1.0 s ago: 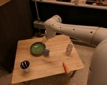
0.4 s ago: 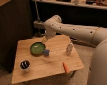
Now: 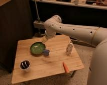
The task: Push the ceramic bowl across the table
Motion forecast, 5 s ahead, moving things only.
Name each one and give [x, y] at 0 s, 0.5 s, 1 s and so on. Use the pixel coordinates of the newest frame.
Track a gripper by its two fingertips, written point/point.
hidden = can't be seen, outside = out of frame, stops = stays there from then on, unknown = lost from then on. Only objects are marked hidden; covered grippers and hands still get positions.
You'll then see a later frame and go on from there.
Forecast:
robot's right gripper: [43, 42]/[53, 36] [43, 42]/[53, 36] [43, 42]/[53, 36] [43, 42]/[53, 36] [38, 45]/[46, 39] [36, 49]/[44, 42] [37, 50]/[40, 48] [36, 49]/[36, 49] [36, 50]/[37, 49] [37, 50]/[37, 50] [39, 51]/[40, 51]

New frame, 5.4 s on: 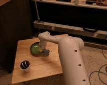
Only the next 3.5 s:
green ceramic bowl: [38, 49] [38, 49] [40, 49] [43, 50] [46, 51] [50, 53] [54, 54] [57, 56]
blue packet: [46, 53] [47, 53] [47, 53] [50, 57] [54, 60] [56, 62] [59, 65] [61, 67]
robot's right gripper: [41, 51]/[41, 51] [43, 51]/[43, 51] [45, 52]/[45, 52] [48, 52]/[48, 52] [50, 54]/[51, 53] [55, 55]/[55, 55] [59, 57]/[59, 57] [63, 61]/[63, 60]

